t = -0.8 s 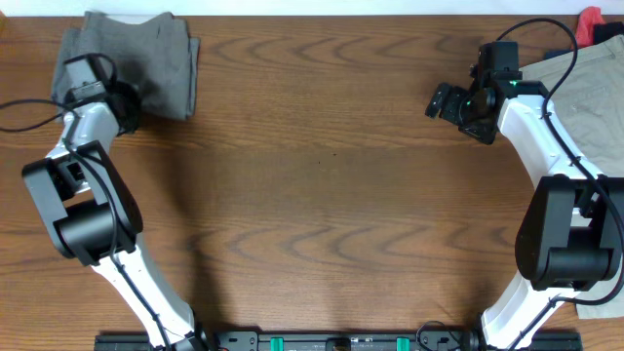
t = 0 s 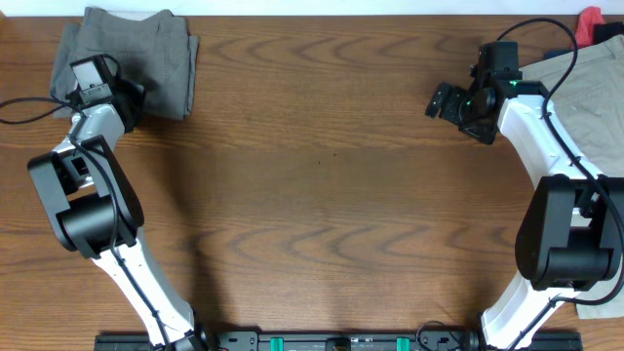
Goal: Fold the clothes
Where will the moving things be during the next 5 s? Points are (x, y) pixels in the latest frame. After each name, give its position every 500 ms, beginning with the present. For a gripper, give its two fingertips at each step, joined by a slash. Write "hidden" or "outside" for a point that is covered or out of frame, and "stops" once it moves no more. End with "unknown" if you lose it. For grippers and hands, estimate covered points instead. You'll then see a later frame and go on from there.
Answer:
robot's left gripper: (131, 97)/(136, 83) (128, 121)/(140, 95) (105, 87)/(110, 77) (111, 104)/(113, 101) (107, 103)/(112, 96) (150, 123)/(157, 115) (229, 107)/(234, 106) (217, 105)/(259, 95) stops
robot's right gripper: (429, 108)/(468, 128) (429, 108)/(468, 128) (429, 108)/(468, 128) (429, 108)/(468, 128) (429, 108)/(468, 128) (426, 106)/(462, 129) (431, 117)/(475, 133) (502, 144)/(566, 165) (518, 158)/(583, 183) (517, 159)/(582, 183) (523, 171)/(589, 196)

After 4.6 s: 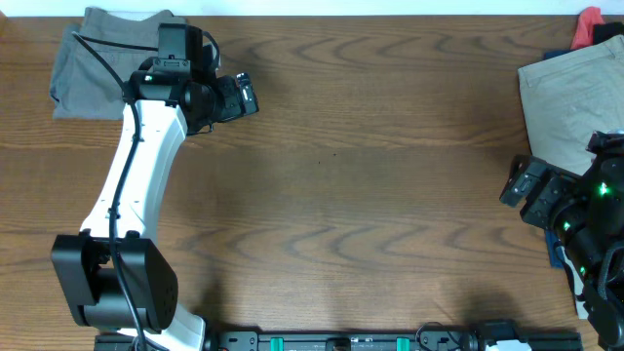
robot's left gripper: (217, 105)/(259, 95) (217, 105)/(259, 95) (217, 105)/(259, 95) (217, 105)/(258, 95) (217, 105)/(258, 95) (217, 105)/(258, 95) (217, 105)/(258, 95) (204, 141)/(248, 130) (188, 181)/(235, 179) (177, 200)/(225, 200) (168, 198)/(217, 198)
robot's right gripper: (517, 159)/(582, 183) (526, 184)/(591, 210) (500, 175)/(555, 191) (471, 180)/(523, 185) (458, 195)/(513, 194) stops

